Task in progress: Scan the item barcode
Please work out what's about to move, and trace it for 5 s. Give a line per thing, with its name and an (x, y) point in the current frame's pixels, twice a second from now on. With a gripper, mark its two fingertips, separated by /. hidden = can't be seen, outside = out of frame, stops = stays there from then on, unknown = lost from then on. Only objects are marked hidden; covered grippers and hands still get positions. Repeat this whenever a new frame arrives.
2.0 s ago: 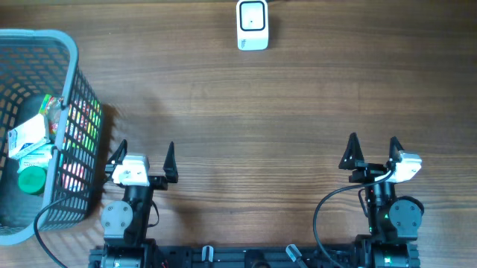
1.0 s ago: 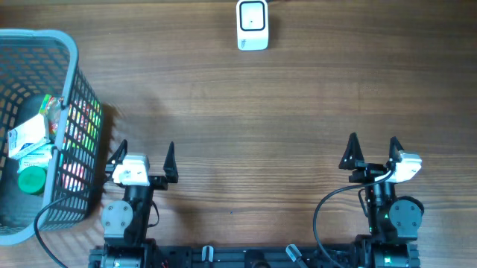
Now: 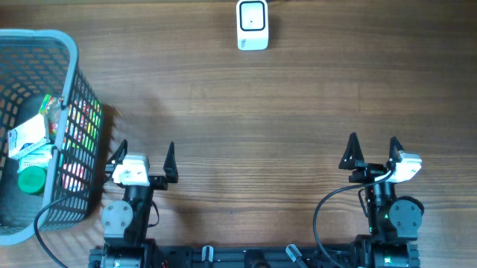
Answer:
robot's left gripper: (128, 141)/(169, 144) (128, 141)/(169, 144) (128, 141)/(169, 144) (128, 141)/(169, 144) (128, 141)/(169, 144) (128, 141)/(169, 144) (128, 141)/(169, 144) (137, 138)/(177, 146) (134, 109)/(177, 119) (20, 114)/(54, 71) (15, 196)/outside

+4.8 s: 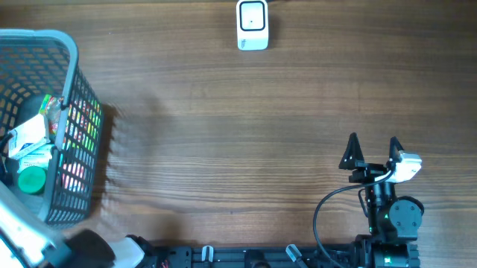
green-lidded jar: (33, 180) (33, 180) (33, 180) (33, 180) (31, 177) hidden (128, 80) hidden hidden (248, 142) (248, 142)
robot's left gripper: outside (28, 193)/outside (56, 191)/(32, 166) (55, 195)/(32, 171) (52, 191)/(43, 174) (21, 125)/(10, 99) (129, 90)/(137, 65) (245, 134)/(265, 123) (257, 155)/(265, 134) (246, 162)/(257, 130) (103, 105)/(112, 53)

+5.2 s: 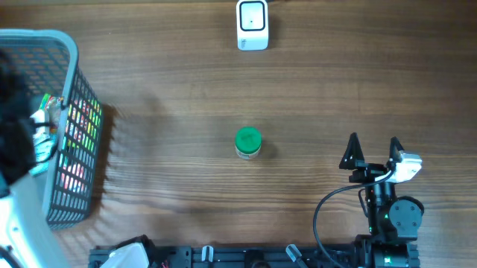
small red and white packet: (72, 177) (72, 177) (72, 177) (90, 161) (108, 144) (149, 133) (226, 130) stops
robot's left gripper: (10, 146)/(2, 90) (48, 186)/(46, 154) (76, 192)/(75, 177) (56, 173)/(56, 173) (44, 148)/(44, 148) (158, 135)/(158, 135) (220, 130)/(221, 129) (155, 87)/(195, 64) outside (35, 174)/(36, 133) (45, 180)/(44, 143)

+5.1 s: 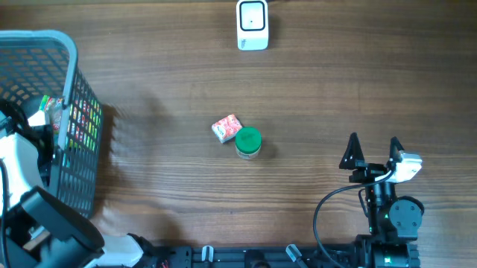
teal wipes pack: (43, 159) hidden (45, 150) (44, 151) (43, 149) (49, 136) (122, 70) (296, 122) (299, 141) stops
robot's left gripper: (47, 179)/(45, 143) (48, 174)/(48, 170) (58, 198)/(57, 164) (41, 184)/(34, 146) (49, 166)/(47, 157) (21, 142)/(21, 142) (152, 74)/(152, 74) (296, 127)/(296, 127) (291, 116)/(322, 115) (56, 91)/(86, 44) (4, 154)/outside

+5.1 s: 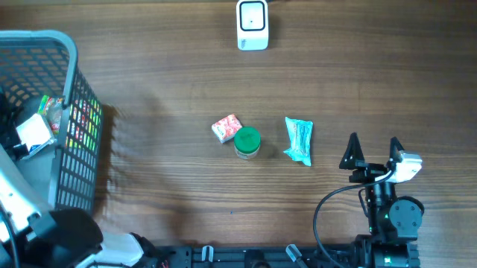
robot's left gripper: (15, 155)/(0, 112) (23, 140)/(9, 103) (42, 144)/(30, 110) (53, 149)/(45, 120) (49, 143)/(47, 130) (9, 117)/(3, 97) (139, 91)/(146, 73) (198, 140)/(213, 125) (195, 168)/(218, 141) (190, 136)/(213, 103) (187, 185)/(211, 158)

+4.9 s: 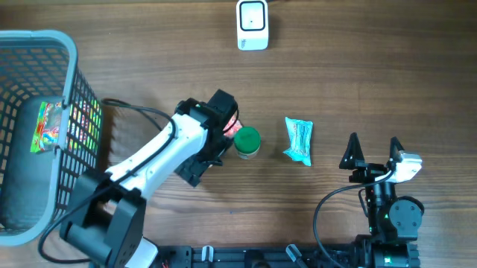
white pouch with blue print: hidden (177, 164) (195, 189) (198, 194) stops
colourful Haribo candy bag: (66, 127) (66, 127) (66, 127) (66, 127) (66, 127) (68, 115) (81, 57) (186, 136) (188, 141) stops
robot's left gripper: (192, 179)/(217, 153) (171, 170)/(194, 141) (151, 110)/(183, 80) outside (46, 132)/(50, 94) (72, 131)/(72, 131) (77, 60)/(77, 60) (187, 135)/(187, 135) (125, 70)/(154, 38) (26, 39)/(85, 10) outside

